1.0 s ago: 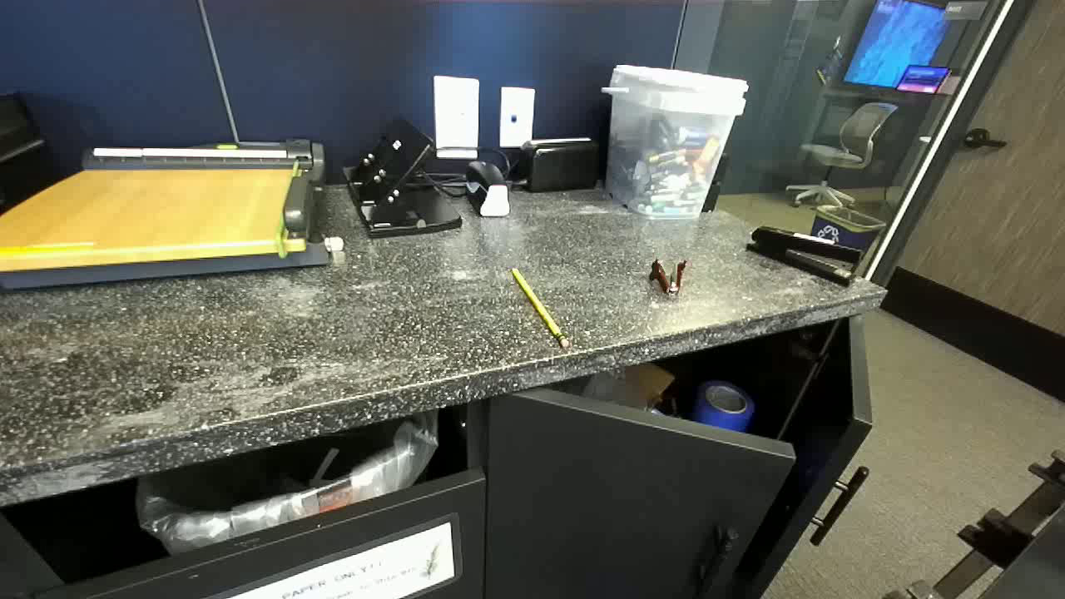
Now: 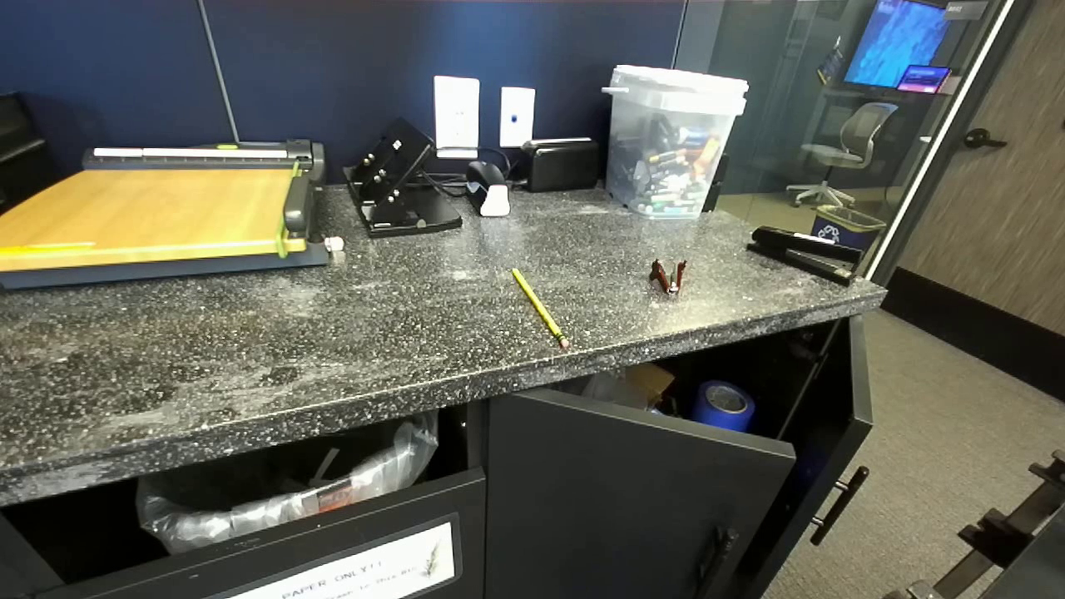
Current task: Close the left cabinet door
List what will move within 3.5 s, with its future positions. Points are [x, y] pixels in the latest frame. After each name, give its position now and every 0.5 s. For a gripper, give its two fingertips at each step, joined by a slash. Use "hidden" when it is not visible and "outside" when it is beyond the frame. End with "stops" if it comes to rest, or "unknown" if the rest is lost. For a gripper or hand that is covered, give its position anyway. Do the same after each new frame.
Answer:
black cabinet door with bar handle: [622, 506] [622, 506] [622, 506] [622, 506] [619, 501] [593, 487] [576, 483] [576, 483]
gripper: outside [1004, 342]/[870, 344] [901, 447]/[783, 451] [802, 476]/[700, 474] [731, 452]/[645, 446] [685, 402]/[612, 390] [679, 393]/[608, 383] [781, 402]/[693, 405]

